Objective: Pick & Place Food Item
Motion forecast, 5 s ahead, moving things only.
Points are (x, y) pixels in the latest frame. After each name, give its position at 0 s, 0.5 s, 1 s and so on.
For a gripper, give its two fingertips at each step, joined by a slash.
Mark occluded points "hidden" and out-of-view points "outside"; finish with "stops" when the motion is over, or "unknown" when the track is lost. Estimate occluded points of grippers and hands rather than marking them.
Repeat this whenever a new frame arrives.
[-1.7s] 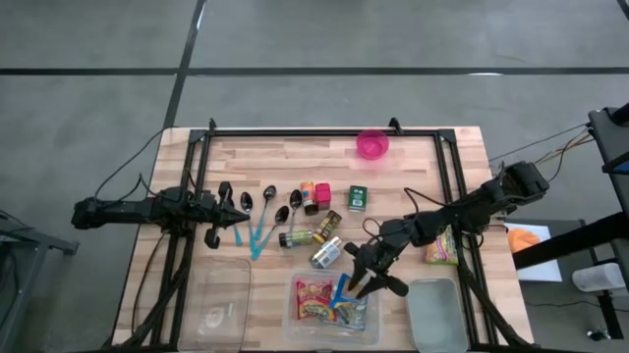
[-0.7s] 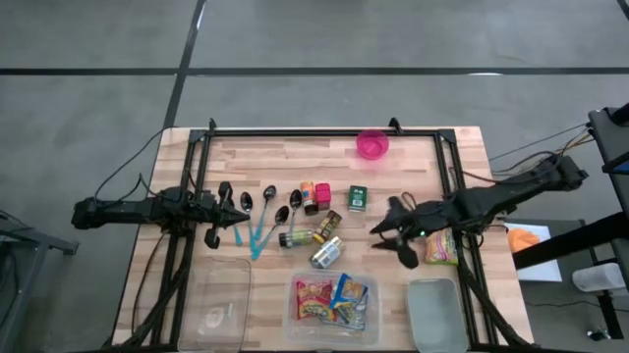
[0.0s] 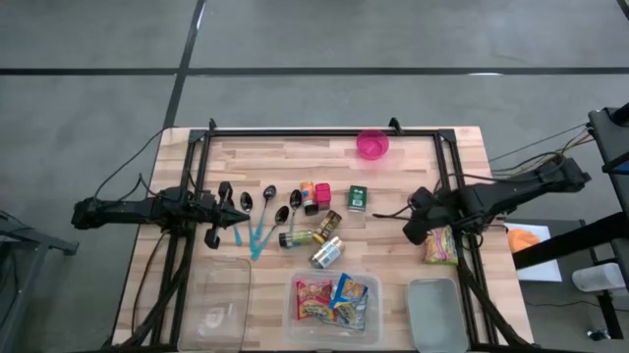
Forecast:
green and pink snack packet: (441, 244) (441, 245) (441, 246) (441, 246) (439, 247) (428, 246) (407, 240) (384, 240) (363, 249) (351, 277) (345, 290)
robot's right gripper: (411, 221)/(419, 213) (417, 223)/(425, 215) (421, 231)/(428, 223) (422, 236)/(429, 227) (425, 232)/(426, 230) (417, 226)/(417, 226) (396, 218)/(396, 218) (372, 214)/(372, 214) (357, 233)/(357, 233) (343, 262)/(343, 262) (322, 288)/(321, 287)

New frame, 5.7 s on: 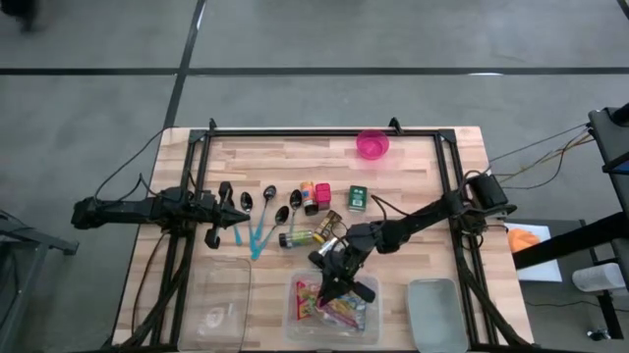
green and pink snack packet: (337, 309) (318, 318) stops
robot's right gripper: (319, 304)/(319, 304) (325, 309)/(314, 299) (330, 303)/(315, 290) (338, 260)/(328, 244) (361, 231)/(358, 215) (364, 225)/(365, 210) (363, 197)/(372, 190) (354, 190)/(368, 187) (344, 193)/(359, 189) (346, 194)/(367, 192) (345, 198)/(365, 198)

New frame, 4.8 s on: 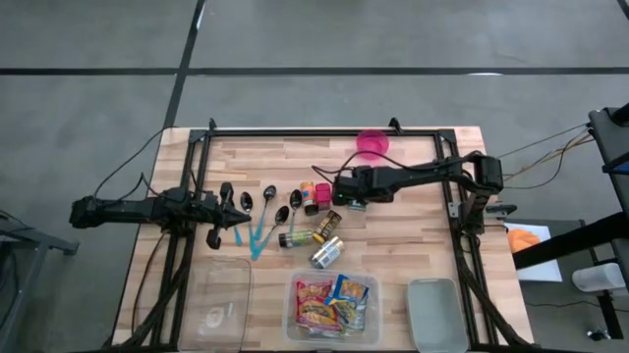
robot's right gripper: (347, 196)/(367, 196) (348, 202)/(367, 202) (351, 202)/(367, 202) (352, 203)/(367, 203) (359, 200)/(374, 199) (388, 196)/(402, 194) (408, 229)/(421, 226) (426, 270)/(440, 266) (432, 300)/(446, 295) (430, 310)/(444, 304) (425, 307)/(440, 301)

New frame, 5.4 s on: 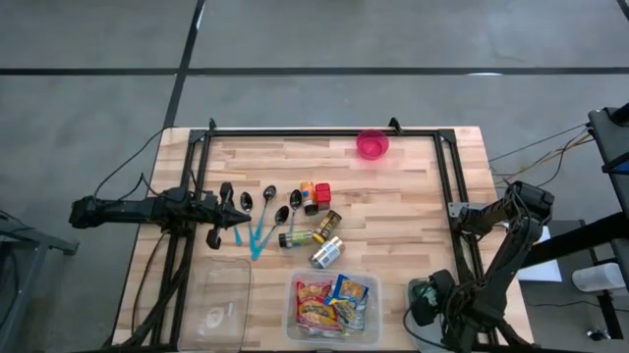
robot's right gripper: (422, 304)/(439, 299) (421, 305)/(439, 299) (416, 291)/(430, 283) (403, 257)/(415, 247) (375, 218)/(391, 205) (345, 201)/(362, 191) (320, 195)/(338, 186) (314, 193)/(333, 184) (314, 199)/(333, 190) (318, 198)/(337, 190) (322, 196)/(332, 192)

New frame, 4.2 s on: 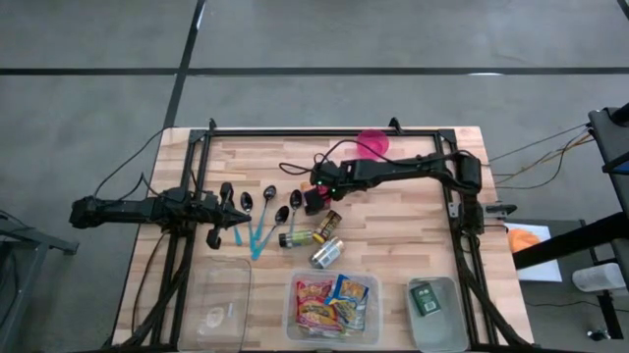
red spice container: (322, 196) (324, 196) (325, 195) (336, 192) (352, 187) (376, 199) (408, 236) (434, 273) (445, 308) (443, 321) (441, 330)
robot's right gripper: (315, 200)/(334, 191) (320, 198)/(335, 191) (322, 196)/(332, 191) (326, 191)/(336, 187) (344, 183)/(354, 177) (377, 206)/(386, 197) (408, 248)/(416, 237) (438, 292)/(443, 281) (444, 322)/(450, 311) (448, 331)/(450, 316) (444, 343)/(443, 328)

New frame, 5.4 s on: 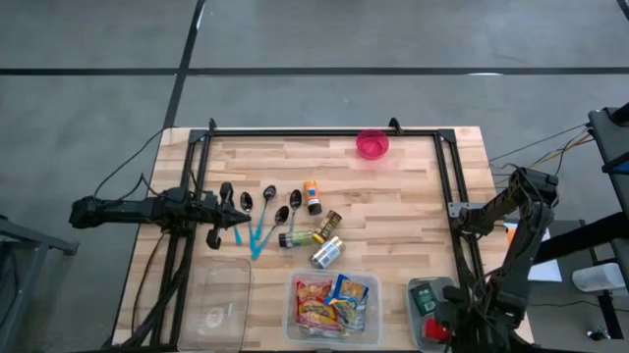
robot's right gripper: (440, 342)/(438, 327) (439, 345)/(436, 325) (436, 344)/(436, 324) (436, 342)/(436, 322) (437, 312)/(435, 292) (424, 265)/(424, 244) (398, 239)/(397, 218) (369, 228)/(363, 210) (346, 229)/(338, 212) (340, 228)/(328, 215) (338, 226)/(327, 213)

